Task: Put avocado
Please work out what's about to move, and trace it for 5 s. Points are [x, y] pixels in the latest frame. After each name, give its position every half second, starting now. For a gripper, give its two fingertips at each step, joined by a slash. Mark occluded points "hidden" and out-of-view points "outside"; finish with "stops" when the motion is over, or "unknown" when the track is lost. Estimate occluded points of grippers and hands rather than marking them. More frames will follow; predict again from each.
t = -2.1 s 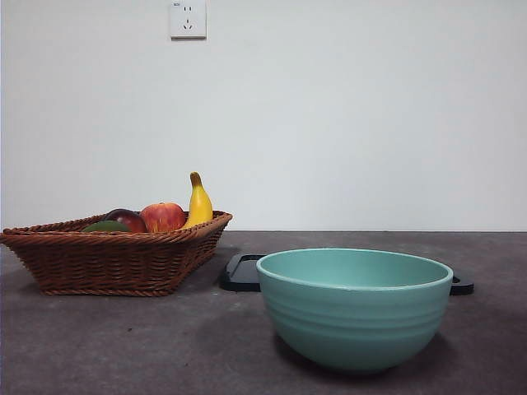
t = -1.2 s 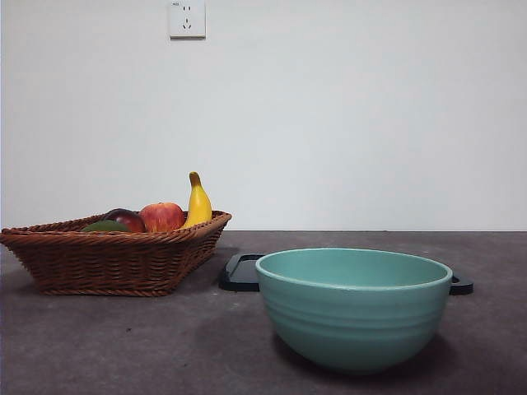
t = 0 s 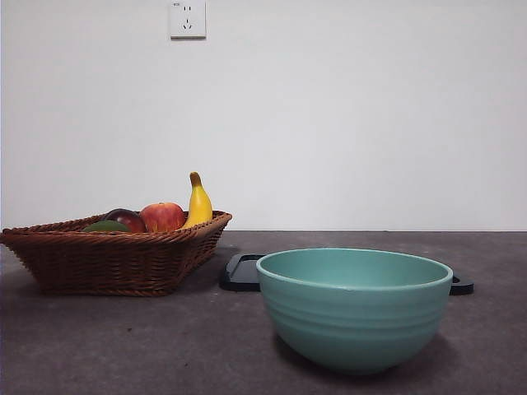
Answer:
green avocado: [105, 238] [105, 238] [105, 238] [105, 238] [105, 238] [105, 238] [105, 238] [108, 232] [153, 138] [224, 98] [297, 198]
left gripper: outside outside outside [30, 85]/[90, 58] [65, 176]/[124, 171] [80, 223]/[135, 223] [80, 246]/[131, 246] [91, 239]/[127, 239] [133, 138]/[177, 133] [199, 103]/[254, 91] [272, 199]/[332, 197]

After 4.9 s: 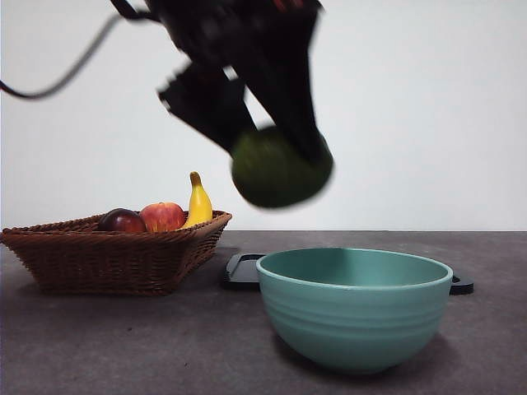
green avocado: [282, 166] [334, 276] [337, 290] [345, 296] [348, 297] [348, 297] [348, 297] [348, 297] [348, 297] [338, 290] [324, 201]
teal bowl: [354, 308] [354, 308] [351, 307] [353, 307] [354, 308] [354, 308] [354, 308] [354, 308] [354, 308] [341, 301] [325, 209]
left gripper: [257, 168]/[316, 162] [308, 276]/[370, 283] [314, 288]/[376, 296] [324, 261]/[395, 261] [253, 128]/[322, 112] [111, 59]/[173, 35] [0, 105]/[58, 83] [0, 99]/[58, 78] [0, 96]/[59, 74] [0, 93]/[66, 71] [0, 92]/[69, 70]
right gripper: outside outside outside outside outside outside [457, 60]/[502, 52] [403, 195]/[440, 194] [373, 277]/[395, 278] [373, 272]/[386, 273] [361, 191]/[369, 192]

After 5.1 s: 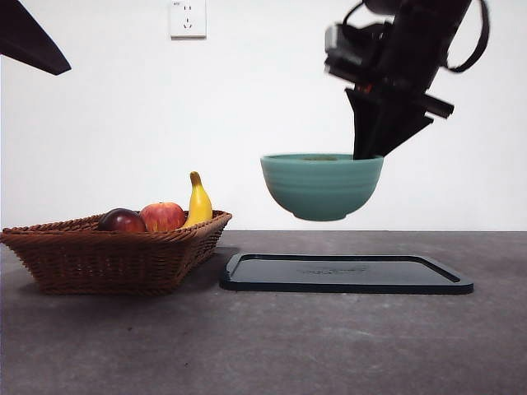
green avocado: [321, 179] [330, 238] [329, 243] stops
teal bowl: [322, 185] [331, 243] [332, 248] stops
left gripper: [0, 92]/[69, 70] [0, 92]/[69, 70] [0, 92]/[69, 70] [0, 91]/[72, 68] [0, 91]/[72, 68] [0, 61]/[81, 37] [0, 50]/[84, 27] outside outside outside outside
right gripper: [357, 170]/[365, 171] [364, 232]/[370, 232] [367, 198]/[384, 200] [412, 5]/[434, 18] outside outside outside outside outside outside outside

